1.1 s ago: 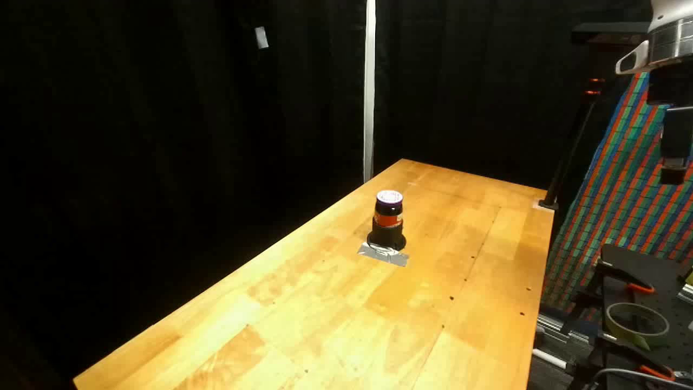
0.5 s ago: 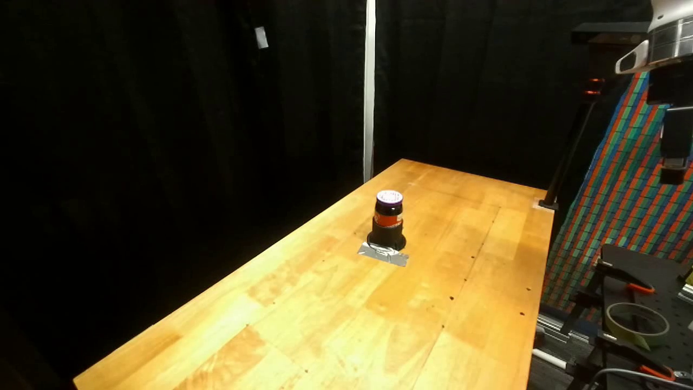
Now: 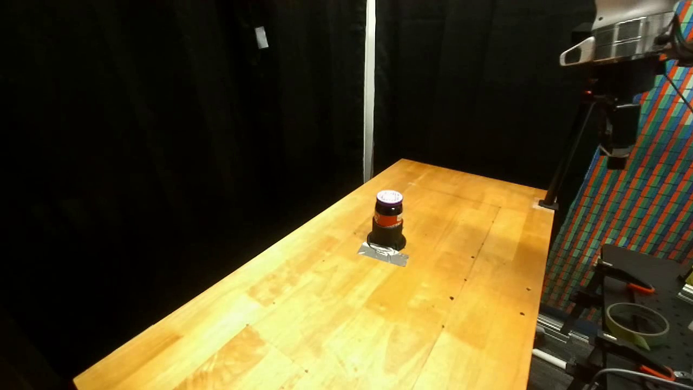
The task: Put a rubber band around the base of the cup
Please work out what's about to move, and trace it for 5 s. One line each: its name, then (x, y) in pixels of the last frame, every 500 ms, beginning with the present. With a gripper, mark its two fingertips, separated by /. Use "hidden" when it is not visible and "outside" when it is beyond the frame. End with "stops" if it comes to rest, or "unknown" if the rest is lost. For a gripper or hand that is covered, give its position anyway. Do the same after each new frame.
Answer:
rubber band: (615, 154) (527, 163) (445, 171) (399, 172) (381, 185) (384, 191) (387, 196) (392, 199) (397, 201) (401, 202) (406, 204)
gripper: (608, 154)/(616, 168) (512, 160)/(518, 177) (443, 165)/(446, 182) (401, 167)/(401, 182) (387, 181)/(382, 194) (384, 190)/(376, 203) (390, 199)/(383, 214) (399, 197)/(393, 213) (413, 197)/(410, 213) (415, 203)/(414, 215) (422, 211)/(421, 213)

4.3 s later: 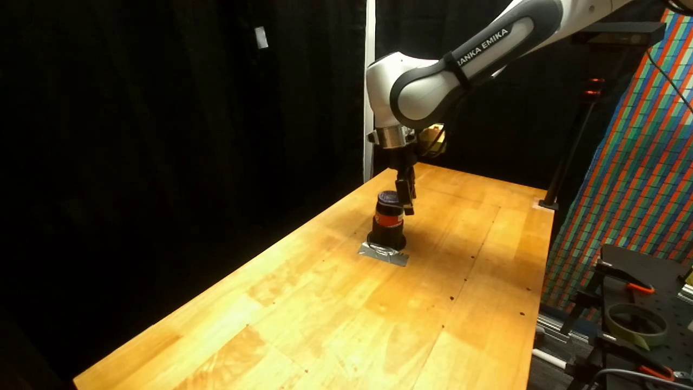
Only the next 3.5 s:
rubber band: (398, 202) (403, 203) (408, 205) (412, 205) (414, 203) (409, 202) (389, 204) (389, 204)
gripper: (413, 197)/(411, 213) (419, 208)/(418, 214) (426, 213)/(425, 217) (432, 213)/(432, 218) (438, 205)/(438, 209) (451, 202)/(451, 206) (460, 198)/(460, 202) (466, 184)/(467, 198)

